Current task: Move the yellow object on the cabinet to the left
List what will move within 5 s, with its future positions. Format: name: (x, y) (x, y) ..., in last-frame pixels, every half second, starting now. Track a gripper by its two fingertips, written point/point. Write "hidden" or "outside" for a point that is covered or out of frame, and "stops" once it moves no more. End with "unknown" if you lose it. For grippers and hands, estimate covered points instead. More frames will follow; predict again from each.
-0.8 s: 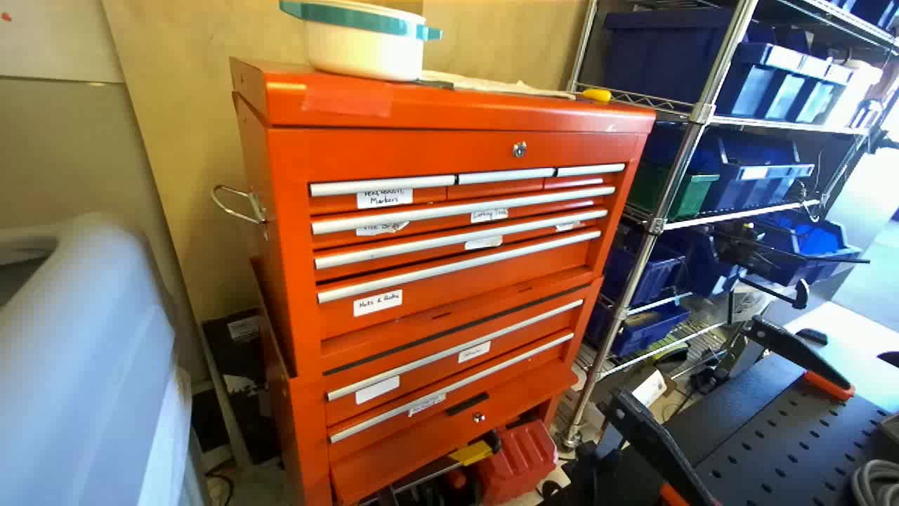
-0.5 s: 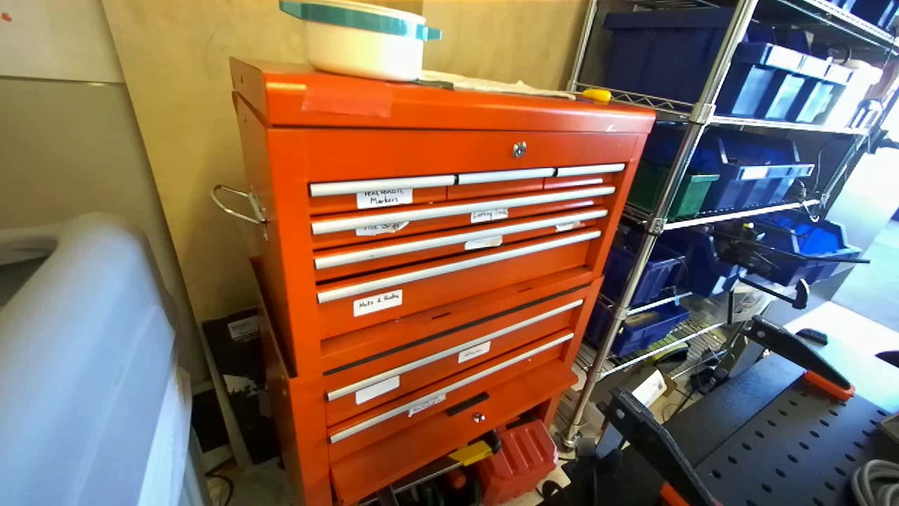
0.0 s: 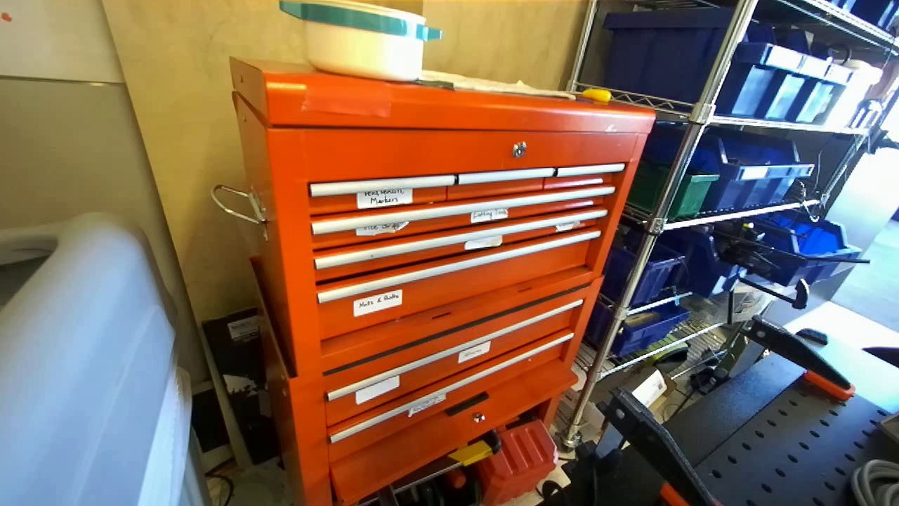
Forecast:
yellow-handled screwdriver: (594, 94) (594, 94) (594, 94) (594, 94) (594, 94) (594, 93) (588, 73) (548, 28) (505, 24) (492, 71) (488, 79)
black robot gripper: outside (726, 20)/(781, 62) (676, 29)/(731, 68) (611, 48)/(665, 76) (586, 66)/(630, 83) (582, 84)/(605, 91) (574, 72)/(586, 75) (533, 26)/(546, 30) (489, 24)/(504, 27) (475, 69)/(494, 71) (472, 47)/(518, 62)

